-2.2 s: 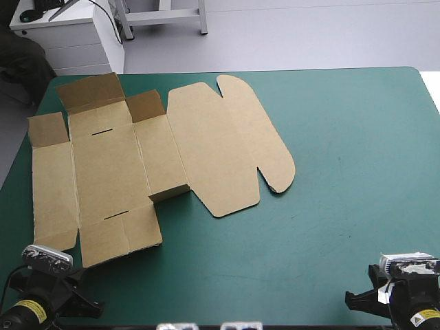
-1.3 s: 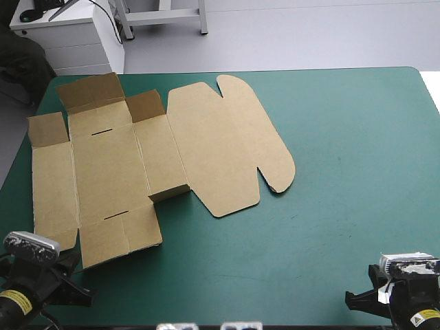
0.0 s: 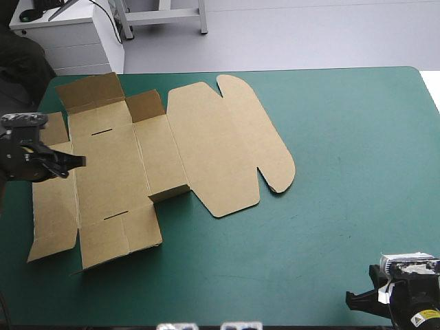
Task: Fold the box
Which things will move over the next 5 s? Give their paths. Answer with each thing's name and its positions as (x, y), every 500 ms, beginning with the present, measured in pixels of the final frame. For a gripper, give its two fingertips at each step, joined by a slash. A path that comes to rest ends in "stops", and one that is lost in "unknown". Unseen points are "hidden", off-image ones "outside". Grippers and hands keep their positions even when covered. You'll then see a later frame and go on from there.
brown cardboard box: (154, 164) (154, 164) (154, 164) (154, 164) (154, 164) (154, 164) (154, 164) (158, 162) (162, 162) (189, 178) (221, 197)
left gripper: (42, 166)/(60, 168) (25, 167)/(20, 183) (29, 178)/(21, 203) (20, 185)/(23, 210) (29, 189)/(31, 208) (44, 193)/(42, 205) (58, 197)/(54, 203) (77, 191)/(71, 196) (77, 193)/(74, 195) (112, 174)/(109, 177) (154, 152)/(152, 155)

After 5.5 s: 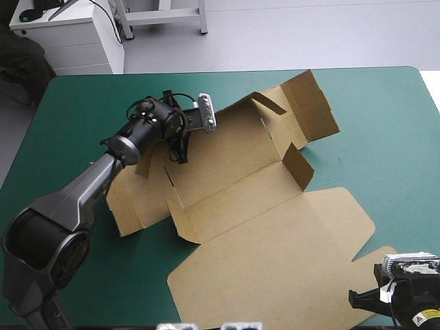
brown cardboard box: (251, 215) (272, 217) (292, 219) (290, 220) (289, 220) (287, 220) (284, 220) (280, 222) stops
left gripper: (192, 131)/(192, 135) (232, 136)/(232, 140) (270, 141)/(270, 145) (270, 141)/(270, 145) (270, 141)/(270, 145) (268, 140)/(268, 144) stops
right gripper: (377, 265)/(399, 265) (379, 261)/(402, 262) (381, 255)/(406, 257) (392, 196)/(416, 198) (401, 137)/(424, 140) (386, 123)/(406, 127) (370, 137)/(389, 142) (358, 159)/(378, 168) (355, 170)/(376, 181) (355, 175)/(373, 190) (352, 175)/(367, 193)

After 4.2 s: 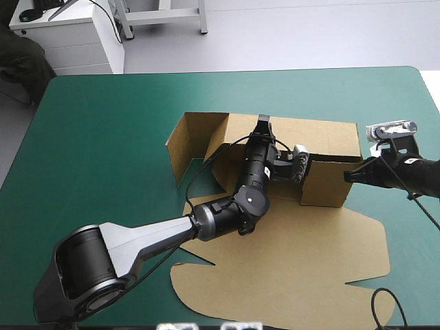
brown cardboard box: (279, 222) (279, 222) (279, 222) (280, 221) (281, 221) (281, 220) (290, 222) (296, 224) (296, 224) (295, 223) (289, 220)
left gripper: (266, 140)/(266, 144) (266, 140)/(266, 144) (266, 140)/(266, 144) (266, 140)/(266, 144) (266, 140)/(266, 144) (270, 130)/(268, 151) (279, 131)/(275, 165) (296, 153)/(291, 184) (308, 162)/(302, 192) (254, 132)/(264, 157) (167, 97)/(197, 112)
right gripper: (355, 171)/(376, 183) (355, 177)/(371, 194) (350, 173)/(364, 190) (343, 164)/(356, 180) (340, 165)/(348, 173) (340, 168)/(346, 171) (342, 165)/(347, 168) (343, 163)/(349, 166) (343, 162)/(349, 166) (343, 160)/(348, 164) (338, 155)/(344, 158)

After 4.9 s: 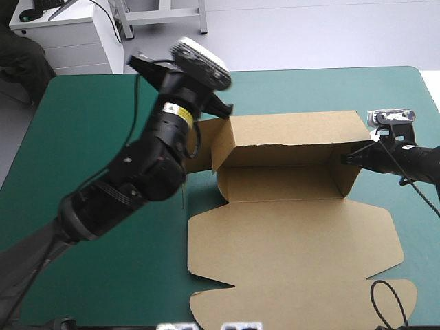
brown cardboard box: (294, 221) (273, 215) (256, 211) (255, 218) (254, 221) (252, 213) (252, 213) (252, 213) (255, 197) (252, 155) (239, 153)
left gripper: (185, 96)/(214, 113) (108, 98)/(137, 106) (45, 101)/(74, 102) (51, 115)/(77, 114) (55, 126)/(80, 124) (56, 126)/(81, 125) (56, 126)/(81, 125) (56, 125)/(79, 124) (58, 115)/(71, 116) (82, 102)/(82, 106) (126, 91)/(126, 95)
right gripper: (342, 158)/(348, 162) (324, 144)/(329, 148) (307, 133)/(313, 136) (300, 134)/(306, 136) (295, 130)/(305, 131) (297, 116)/(318, 117) (297, 132)/(318, 129) (292, 143)/(308, 141) (304, 127)/(311, 126) (323, 96)/(329, 97) (315, 91)/(321, 93)

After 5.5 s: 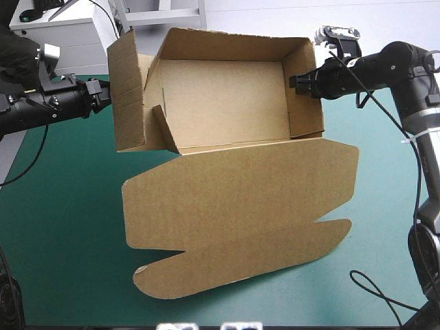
brown cardboard box: (232, 155) (226, 163) (220, 170) (214, 177) (208, 181) (205, 182) (196, 187) (214, 210) (222, 230) (219, 238) (220, 238)
left gripper: (134, 90)/(134, 94) (138, 94)/(138, 98) (142, 98)/(142, 103) (145, 103)/(145, 108) (139, 113)/(137, 121) (128, 123)/(121, 134) (125, 131)/(119, 134) (149, 146)/(144, 149) (166, 162)/(161, 164) (170, 172)/(166, 172) (174, 173)/(164, 171)
right gripper: (296, 91)/(303, 92) (286, 91)/(293, 93) (275, 92)/(282, 93) (265, 94)/(271, 95) (252, 98)/(259, 99) (242, 98)/(249, 99) (243, 107)/(250, 107) (261, 130)/(266, 129) (271, 156)/(277, 155) (273, 172)/(278, 172) (273, 172)/(282, 170)

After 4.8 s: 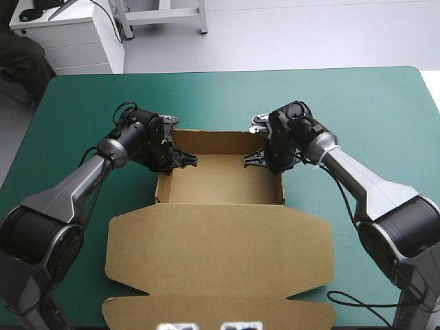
brown cardboard box: (219, 238) (220, 238) (220, 237) (226, 239) (227, 238) (227, 238) (227, 238) (227, 238) (227, 238) (242, 233) (280, 217)
left gripper: (172, 173)/(167, 173) (176, 173)/(159, 169) (181, 174)/(152, 166) (184, 166)/(148, 157) (175, 145)/(143, 137) (153, 130)/(122, 123) (108, 155)/(78, 146) (106, 255)/(85, 240) (111, 279)/(98, 256) stops
right gripper: (274, 173)/(278, 172) (271, 170)/(286, 168) (269, 168)/(294, 163) (265, 160)/(295, 154) (264, 147)/(293, 141) (269, 139)/(296, 133) (270, 140)/(297, 135) (267, 155)/(295, 148) (269, 171)/(292, 165) (290, 164)/(296, 162) (329, 145)/(335, 144)

